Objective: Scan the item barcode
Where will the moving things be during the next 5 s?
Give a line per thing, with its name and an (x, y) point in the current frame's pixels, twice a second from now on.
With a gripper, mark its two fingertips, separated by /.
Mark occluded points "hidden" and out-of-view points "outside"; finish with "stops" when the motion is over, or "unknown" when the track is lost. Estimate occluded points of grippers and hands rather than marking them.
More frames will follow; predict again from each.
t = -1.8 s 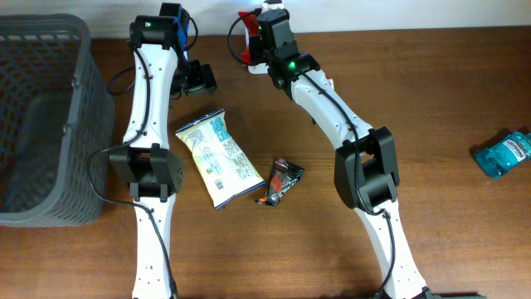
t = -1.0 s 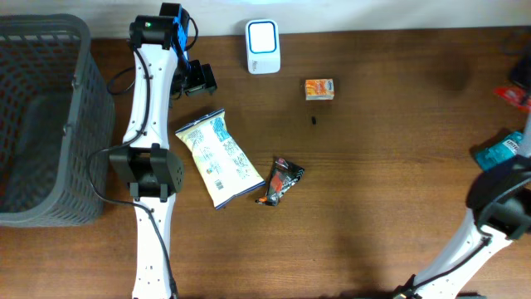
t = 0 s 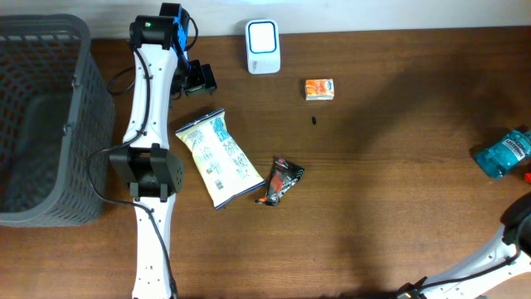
small orange box: (319, 89) (319, 89) (319, 90) (317, 93) (316, 100) (319, 108) (312, 106) (268, 112) (285, 71) hidden hidden
robot's right gripper: outside (355, 85)/(385, 99) (318, 78)/(330, 95) (318, 97)/(319, 99) (312, 103)/(312, 103) (324, 120)/(324, 120) (316, 109)/(316, 109) (274, 117)/(274, 117) (297, 108)/(298, 108) (281, 24)/(282, 23) (269, 30)/(269, 30)

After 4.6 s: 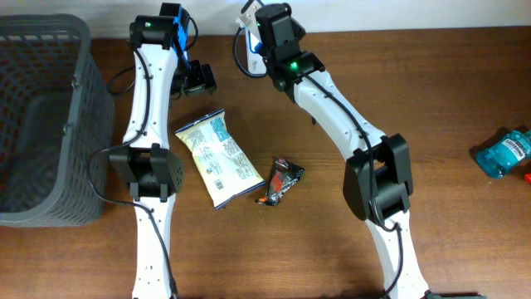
robot's right gripper: (278, 23)/(278, 23) (274, 26)/(274, 26) (493, 81)/(494, 81) outside (408, 94)/(428, 114) (306, 138)/(339, 147) (271, 179)/(296, 165) (272, 170)/(311, 175) (273, 177)/(310, 189) (272, 177)/(299, 187) (276, 190)/(288, 194)

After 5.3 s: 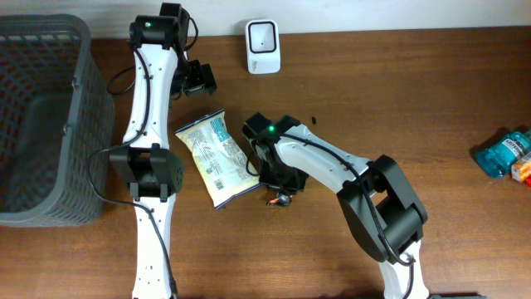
black and red wrapper: (283, 184) (284, 179) (284, 176) (289, 155) (290, 145) (283, 118) (275, 84) (267, 54) (319, 40) (413, 69) (509, 120)
robot's right gripper: (282, 192)/(290, 193) (276, 177)/(298, 177) (281, 179)/(292, 181) (284, 148)/(286, 148) (290, 136)/(298, 132) (289, 148)/(294, 145) (280, 125)/(280, 125) (260, 27)/(260, 27) (272, 46)/(272, 46) (512, 98)/(512, 98) (500, 105)/(515, 122)

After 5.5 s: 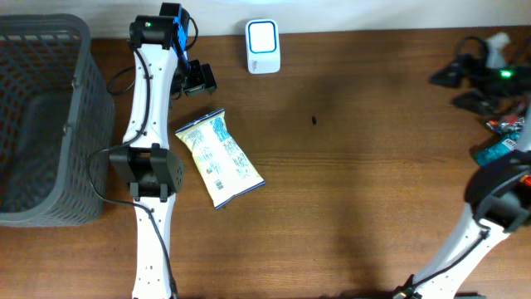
pale yellow snack bag: (219, 158) (219, 158) (219, 158) (270, 126) (294, 124) (279, 148) (281, 131) (279, 128) (276, 124) (273, 120) (239, 110)
robot's left gripper: (173, 105)/(209, 93) (173, 105)/(209, 93) (173, 105)/(209, 93) (173, 105)/(209, 93) (173, 105)/(209, 93) (173, 105)/(209, 93) (183, 103)/(214, 91) (268, 146)/(268, 146) (256, 140)/(277, 129) (277, 121)/(282, 112) (235, 104)/(235, 104)
robot's right gripper: (426, 80)/(447, 100) (256, 148)/(279, 131) (230, 175)/(244, 162) (296, 130)/(296, 130) (331, 146)/(332, 146) (295, 163)/(295, 163) (291, 147)/(291, 147) (289, 145)/(289, 145) (296, 125)/(296, 125) (281, 118)/(282, 118) (316, 127)/(355, 123)

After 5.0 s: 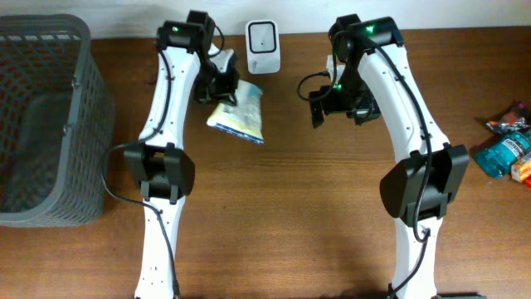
pale yellow snack bag: (239, 110) (251, 125) (263, 140) (269, 147) (266, 142) (263, 135) (261, 128) (261, 130) (261, 132) (263, 110) (267, 71)
robot's left gripper: (235, 104)/(235, 104) (224, 121)/(224, 121) (271, 139)/(292, 146) (189, 97)/(212, 94) (177, 112)/(188, 109) (209, 122)/(219, 121) (230, 125)/(234, 125) (195, 113)/(232, 110) (153, 120)/(189, 104) stops
robot's right gripper: (316, 127)/(355, 123) (339, 122)/(379, 117) (361, 119)/(402, 120) (273, 127)/(302, 126) (264, 181)/(268, 180) (284, 141)/(299, 141) (288, 122)/(304, 123) (274, 122)/(294, 113) (261, 143)/(266, 122) (262, 122)/(262, 122) (269, 28)/(270, 28)

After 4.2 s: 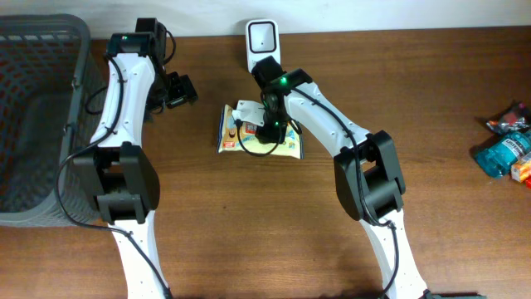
pale yellow snack bag: (261, 133) (264, 94) (268, 55) (326, 30) (457, 95) (514, 144) stops
robot's right gripper: (263, 144)/(265, 133) (260, 78)/(260, 78) (273, 43)/(273, 43) (297, 26)/(298, 26) (525, 87)/(525, 87) (509, 128)/outside (458, 110)/(505, 139) (415, 176)/(461, 196) (408, 170)/(454, 190) (409, 175)/(456, 192) (403, 198)/(448, 207)

